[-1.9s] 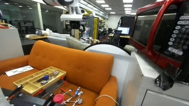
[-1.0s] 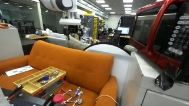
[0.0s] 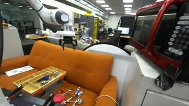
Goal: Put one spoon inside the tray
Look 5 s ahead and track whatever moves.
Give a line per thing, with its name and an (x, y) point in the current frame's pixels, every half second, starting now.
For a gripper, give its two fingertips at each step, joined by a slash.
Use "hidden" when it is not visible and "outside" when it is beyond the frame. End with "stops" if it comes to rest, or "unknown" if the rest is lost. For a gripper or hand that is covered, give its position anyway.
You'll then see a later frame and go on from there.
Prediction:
gripper: (74, 50)/(65, 50) (72, 57)/(63, 57) (71, 70)/(63, 69) (72, 70)/(64, 70) (72, 75)/(63, 74) (73, 82)/(65, 81) (75, 84)/(67, 83) (75, 86)/(68, 85) (77, 88)/(70, 87) stops

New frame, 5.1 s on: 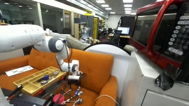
gripper: (78, 88)/(71, 88) (76, 88)/(69, 87) (76, 89)/(70, 88) (77, 90)/(70, 89) (79, 90)/(72, 89) (79, 91)/(72, 90) (79, 92)/(72, 91) (78, 95)/(71, 93) (76, 96)/(70, 94) (76, 97)/(70, 95) (74, 97)/(72, 96)

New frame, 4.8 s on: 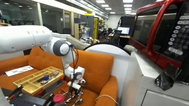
silver metal spoon: (77, 95) (76, 95) (74, 95) (70, 88) (63, 82) (55, 77) (51, 74) (51, 75) stops
gripper: (75, 97)/(71, 96) (73, 97)/(73, 97) (75, 94)/(75, 94) (72, 88)/(72, 88) (68, 80)/(68, 79) (58, 71)/(58, 71) (52, 74)/(52, 74) (52, 75)/(50, 75) (56, 75)/(51, 74) (66, 76)/(59, 74) (66, 76)/(59, 74)

